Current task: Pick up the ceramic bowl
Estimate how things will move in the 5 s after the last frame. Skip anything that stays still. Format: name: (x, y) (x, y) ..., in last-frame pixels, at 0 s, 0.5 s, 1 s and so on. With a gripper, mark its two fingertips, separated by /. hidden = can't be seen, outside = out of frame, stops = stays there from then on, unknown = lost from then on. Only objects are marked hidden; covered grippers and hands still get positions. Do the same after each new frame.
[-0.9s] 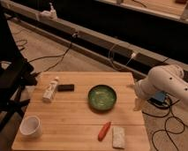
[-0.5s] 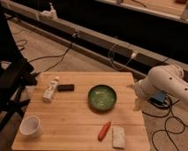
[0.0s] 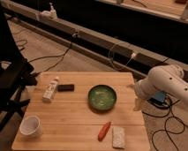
green ceramic bowl: (102, 98) (102, 98) (102, 98) (102, 98) (102, 98) (102, 98) (102, 98) (102, 98) (97, 95) (90, 92) (88, 80)
robot's right gripper: (135, 109)/(128, 88) (135, 109)/(128, 88) (135, 109)/(128, 88) (135, 109)/(128, 87) (129, 102)/(119, 82) (121, 112)/(108, 95) (113, 116)/(100, 100) (109, 114)/(100, 103) (104, 109)/(102, 106) (99, 101)/(98, 100) (96, 89)/(95, 88)

